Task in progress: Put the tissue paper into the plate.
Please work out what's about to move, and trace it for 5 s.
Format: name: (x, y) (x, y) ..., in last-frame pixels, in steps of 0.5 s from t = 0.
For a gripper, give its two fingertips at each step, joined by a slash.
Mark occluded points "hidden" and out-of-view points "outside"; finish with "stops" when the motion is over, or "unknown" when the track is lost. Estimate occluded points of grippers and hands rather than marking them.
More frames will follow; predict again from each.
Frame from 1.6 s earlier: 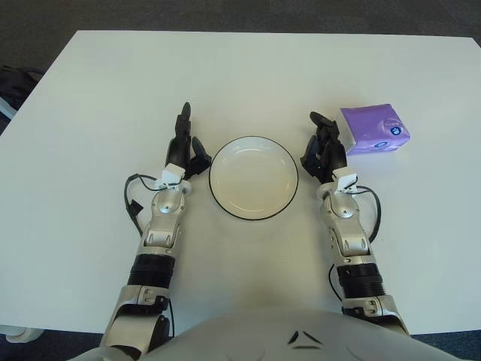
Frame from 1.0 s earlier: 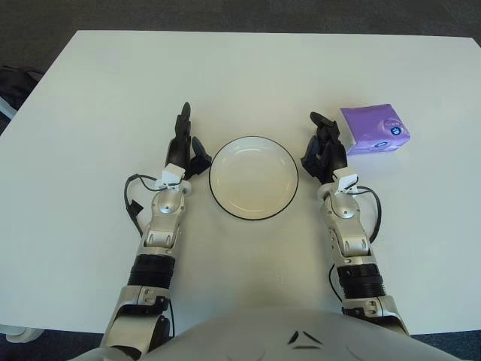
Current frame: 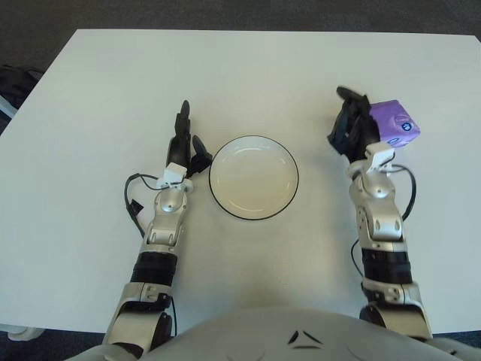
left gripper: (195, 136)/(186, 102) (196, 136)/(188, 100) (198, 135)/(189, 99) (200, 134)/(191, 97) (202, 134)/(194, 96) (204, 133)/(197, 95) stops
right gripper: (345, 110)/(337, 89) (362, 77)/(370, 57) (379, 44)/(404, 25) (394, 20)/(428, 0) (397, 32)/(417, 0) (400, 43)/(407, 0) (400, 74)/(394, 23) (400, 143)/(367, 87) (394, 154)/(354, 98) (383, 151)/(348, 95) (381, 147)/(351, 91)

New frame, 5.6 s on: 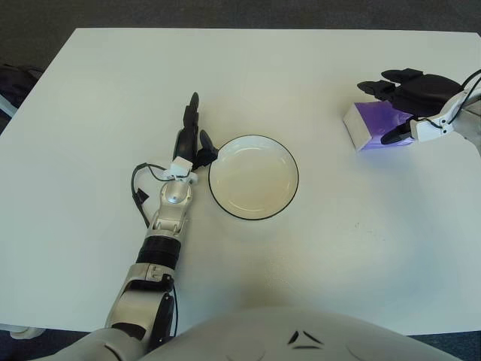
purple tissue pack: (384, 124) (384, 124) (384, 124) (384, 122) (384, 118) (381, 114) (379, 113) (378, 113) (376, 113) (378, 112) (383, 110)
right gripper: (382, 141)/(358, 85) (391, 147)/(367, 92) (399, 153)/(372, 101) (399, 153)/(374, 101) (392, 147)/(374, 94) (384, 141)/(371, 88) (379, 139)/(369, 87) (376, 139)/(368, 86) (370, 135)/(368, 90) (367, 133)/(370, 94) (371, 131)/(375, 93)

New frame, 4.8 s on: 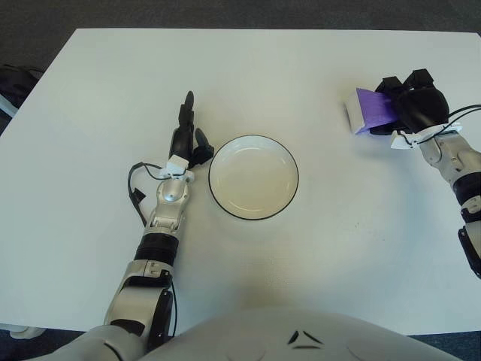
purple tissue pack: (382, 111) (384, 109) (380, 92) (354, 75) (327, 59) (282, 108) (264, 148) (259, 152) (257, 154) (254, 156) (251, 164)
left gripper: (198, 129)/(190, 92) (198, 128)/(191, 91) (198, 128)/(191, 91) (198, 127)/(191, 91) (198, 127)/(191, 91) (198, 127)/(191, 90) (198, 126)/(191, 90) (194, 121)/(186, 86) (193, 119)/(185, 85) stops
right gripper: (370, 132)/(374, 94) (373, 130)/(377, 92) (367, 114)/(374, 72) (342, 105)/(356, 52) (317, 97)/(337, 32) (299, 141)/(288, 75) (291, 172)/(261, 118) (289, 176)/(254, 126) (286, 177)/(251, 128) (284, 179)/(248, 131) (281, 180)/(243, 128)

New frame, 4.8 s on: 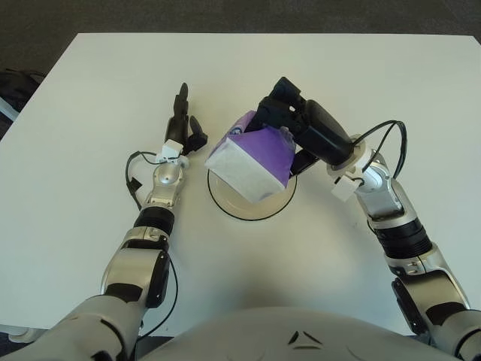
purple tissue pack: (251, 156) (251, 176) (252, 190) stops
left gripper: (192, 117)/(185, 83) (195, 117)/(188, 83) (197, 117)/(190, 83) (198, 117)/(190, 83) (197, 119)/(189, 84) (196, 122)/(188, 86) (195, 126)/(187, 89) (194, 129)/(187, 92) stops
right gripper: (282, 179)/(246, 132) (279, 181)/(238, 123) (277, 183)/(232, 117) (280, 183)/(235, 116) (284, 167)/(244, 97) (293, 150)/(264, 86) (302, 140)/(286, 88) (311, 130)/(309, 90) (316, 129)/(318, 97) (320, 134)/(319, 107) (319, 134)/(318, 110)

